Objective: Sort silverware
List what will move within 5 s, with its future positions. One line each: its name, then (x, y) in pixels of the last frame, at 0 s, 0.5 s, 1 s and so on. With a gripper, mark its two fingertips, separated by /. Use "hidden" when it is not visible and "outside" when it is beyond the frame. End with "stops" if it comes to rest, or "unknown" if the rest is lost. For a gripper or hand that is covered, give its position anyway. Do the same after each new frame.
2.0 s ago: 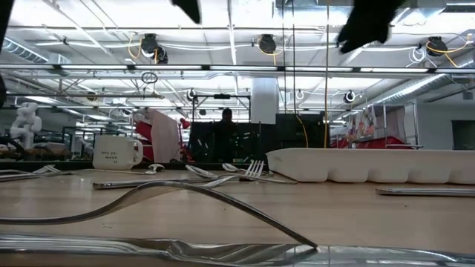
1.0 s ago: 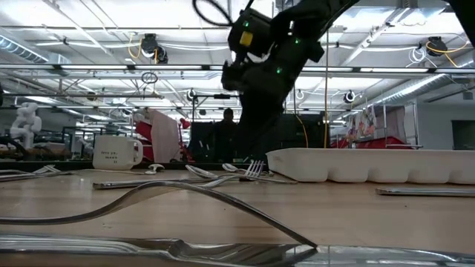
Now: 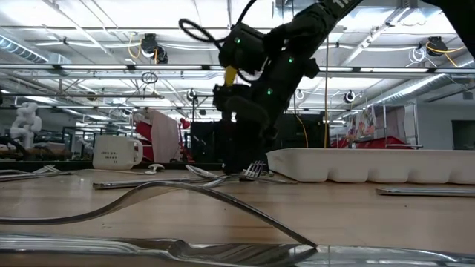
metal spoon: (239, 177) (240, 177) (206, 122) (237, 96) (289, 100) (295, 123) (295, 141) hidden hidden hidden hidden
metal knife: (163, 183) (157, 181) stops
robot's left gripper: outside outside outside outside outside outside outside outside outside (162, 67)/(167, 67) (153, 131)/(159, 130)
robot's right gripper: (224, 173)/(231, 174) (234, 179)/(234, 179) (207, 134)/(207, 134) (234, 95)/(234, 95) (286, 104)/(286, 104) (293, 121)/(293, 121) (288, 147)/(288, 147) (288, 155)/(294, 156) (280, 112)/(293, 118) (300, 60)/(310, 68) (311, 52)/(320, 61)

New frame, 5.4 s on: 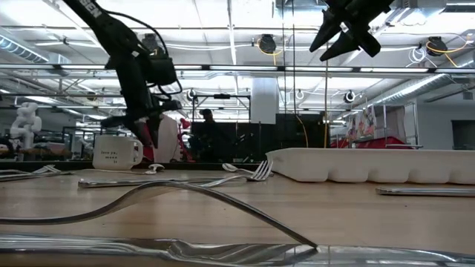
metal spoon: (155, 168) (155, 168) (155, 168) (157, 168) (189, 139) (218, 92) (222, 73) (201, 62) (191, 70) (191, 69) (198, 64)
robot's left gripper: (149, 150)/(155, 148) (149, 165)/(155, 163) (151, 173)/(157, 172) (154, 175)/(154, 175) (188, 142)/(188, 142) (228, 71)/(228, 71) (221, 79)/(221, 79) (205, 54)/(205, 54) (197, 68)/(197, 68) (196, 66)/(196, 66) (204, 60)/(204, 60)
robot's right gripper: (310, 52)/(319, 60) (310, 51)/(319, 59) (308, 50)/(317, 57) (308, 50)/(317, 58) (309, 51)/(316, 56) (294, 27)/(299, 35) (293, 23)/(296, 32) (275, 25)/(282, 35) outside/(247, 11) (240, 17)/(246, 30) (232, 34)/(239, 46)

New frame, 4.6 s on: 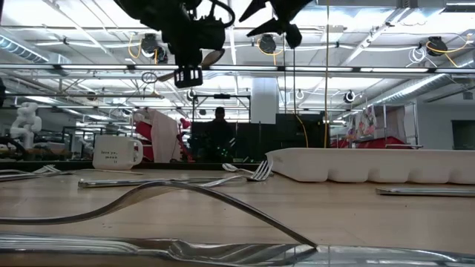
metal spoon: (191, 67) (199, 64) (202, 63) (201, 64) (199, 62) (199, 55) (209, 54) (254, 81) (299, 103) (327, 118) (313, 130)
robot's left gripper: (198, 64)/(198, 64) (206, 60)/(206, 60) (208, 61)/(208, 61) (208, 61)/(208, 61) (211, 60)/(211, 63) (213, 51)/(213, 61) (211, 29)/(213, 39) outside outside outside outside
robot's right gripper: (239, 22)/(246, 35) (229, 36)/(236, 48) (224, 40)/(229, 51) (227, 46)/(228, 48) (227, 47)/(227, 47) (226, 45)/(226, 45) (229, 49)/(229, 49) (267, 75)/(267, 75) (320, 89)/(320, 89) (331, 97)/(331, 97) (311, 109)/(311, 109)

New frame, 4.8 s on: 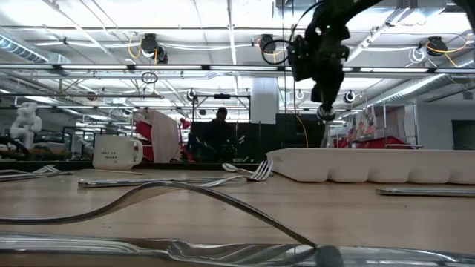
metal spoon: (326, 127) (293, 134) (297, 145) (288, 148) (288, 149) hidden hidden hidden hidden hidden hidden
white cutlery tray: (374, 165) (374, 165) (374, 165) (374, 165) (374, 165) (374, 165) (375, 165) (376, 165) (385, 165) stops
robot's right gripper: (325, 110)/(325, 110) (294, 118)/(294, 118) (297, 138)/(297, 138) (288, 142)/(288, 142) (287, 143)/(287, 144) (285, 139)/(284, 140) (243, 140)/(243, 140) (267, 162)/(267, 162) (285, 166)/(285, 166) (280, 164)/(280, 164) (279, 173)/(279, 173)

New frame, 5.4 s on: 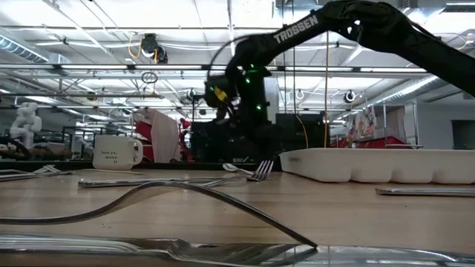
robot's left gripper: outside outside outside outside (145, 2)/outside (146, 5)/outside (228, 38)/(233, 30) (260, 118)/(265, 111) (258, 132)/(265, 128) (254, 137)/(255, 137) (244, 142)/(244, 142)
robot's right gripper: (262, 167)/(262, 167) (247, 148)/(247, 148) (263, 154)/(263, 154) (270, 162)/(270, 162) (268, 171)/(268, 171) (270, 142)/(270, 142) (307, 1)/(307, 1) outside outside stops

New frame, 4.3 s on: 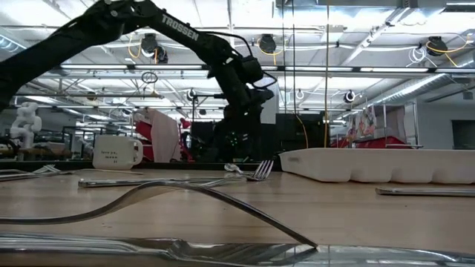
robot's left gripper: (257, 139)/(261, 137) (242, 140)/(242, 140) (260, 141)/(260, 141) (268, 152)/(268, 152) (260, 156)/(260, 156) (249, 164)/(249, 164) (243, 166)/(243, 166) (238, 101)/(238, 101) outside outside outside
robot's right gripper: outside outside outside outside outside outside outside (322, 37)/(322, 37) (262, 133)/(262, 133) (257, 149)/(257, 149) (283, 167)/(283, 167)

